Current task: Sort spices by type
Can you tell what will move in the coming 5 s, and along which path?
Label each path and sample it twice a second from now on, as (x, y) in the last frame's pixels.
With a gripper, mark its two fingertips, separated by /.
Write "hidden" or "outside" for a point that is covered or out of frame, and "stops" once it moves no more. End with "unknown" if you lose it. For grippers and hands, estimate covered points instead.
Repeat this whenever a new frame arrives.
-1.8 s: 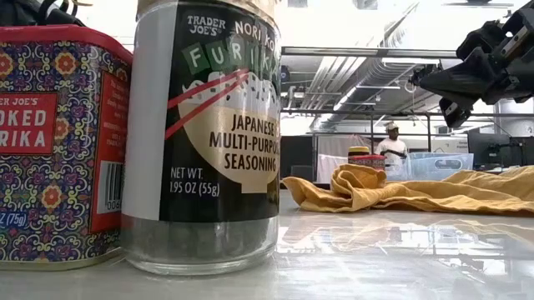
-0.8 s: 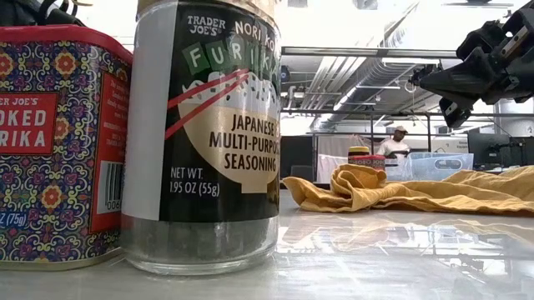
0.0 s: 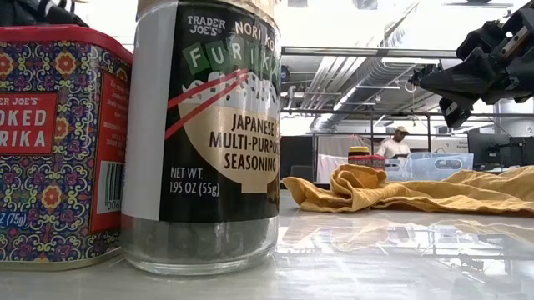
robot's left gripper: (144, 60)/(144, 60) (166, 22)/(165, 19) (221, 62)/(225, 49) (225, 90)/(224, 73) (232, 98)/(233, 86) (233, 98)/(233, 84) (230, 103)/(234, 83) (237, 113)/(228, 97) (242, 111)/(237, 103) (230, 114)/(206, 112) (225, 126)/(190, 126)

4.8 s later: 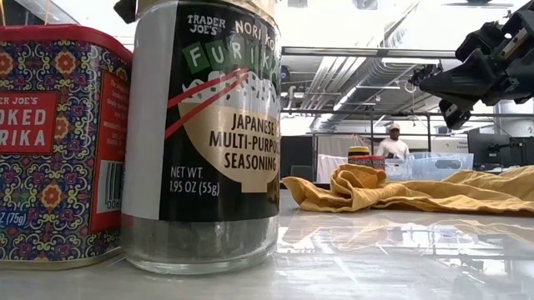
robot's left gripper: (226, 120)/(185, 121) (229, 127)/(186, 131) (243, 149)/(196, 164) (235, 171)/(191, 184) (231, 150)/(205, 155) outside outside outside outside outside outside
robot's right gripper: (421, 88)/(421, 88) (421, 88)/(421, 88) (421, 88)/(421, 88) (421, 88)/(421, 88) (421, 88)/(421, 88) (421, 88)/(421, 88) (411, 64)/(411, 64) (384, 14)/(384, 14) outside/(294, 12) outside outside

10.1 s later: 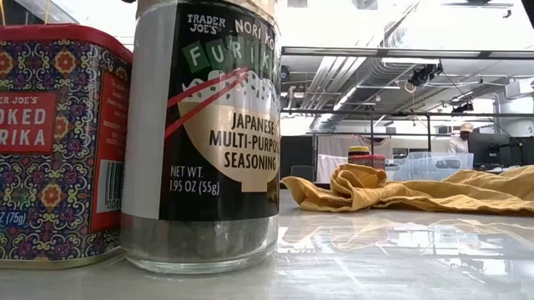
glass jar of tan spice: hidden hidden hidden hidden hidden hidden hidden (346, 73) (396, 119) (394, 152) (394, 157)
robot's left gripper: outside outside outside outside outside outside (228, 11)/(228, 2) (207, 31)/(211, 11) (196, 39)/(201, 18) (207, 44)/(219, 28) (199, 49)/(212, 38)
robot's right gripper: outside outside outside outside outside outside/(311, 9) (287, 23)/(299, 40) (346, 58)/(359, 61) (386, 121)/(407, 119) (382, 149)/(402, 151) (381, 150)/(404, 152)

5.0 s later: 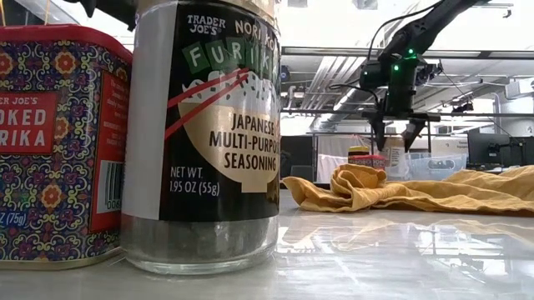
robot's right gripper: (381, 150)/(404, 152) (380, 152)/(403, 154) (378, 158)/(401, 160) (373, 158)/(399, 160) (374, 147)/(404, 150) (384, 114)/(413, 120) (431, 147)/(467, 142) (449, 151)/(484, 139) (451, 162)/(483, 148) (452, 161)/(482, 149) (403, 115)/(431, 106)

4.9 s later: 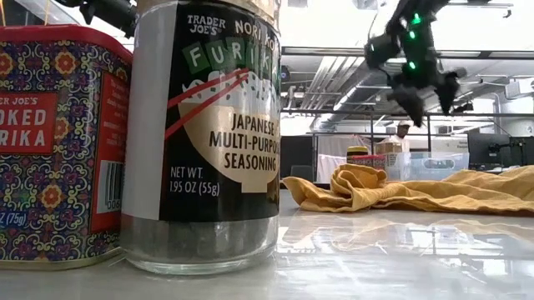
robot's left gripper: (194, 56)/(207, 46) (193, 60)/(205, 50) (193, 59)/(206, 48) (193, 60)/(206, 48) (195, 62)/(206, 48) (196, 65)/(203, 46) (195, 63)/(202, 32) (202, 38)/outside (203, 34)/outside (204, 36)/outside (204, 37)/outside
robot's right gripper: (419, 126)/(445, 116) (381, 101)/(412, 98) (333, 124)/(360, 133) (334, 136)/(361, 138) (323, 121)/(346, 131) (372, 46)/(394, 70) outside outside outside outside outside

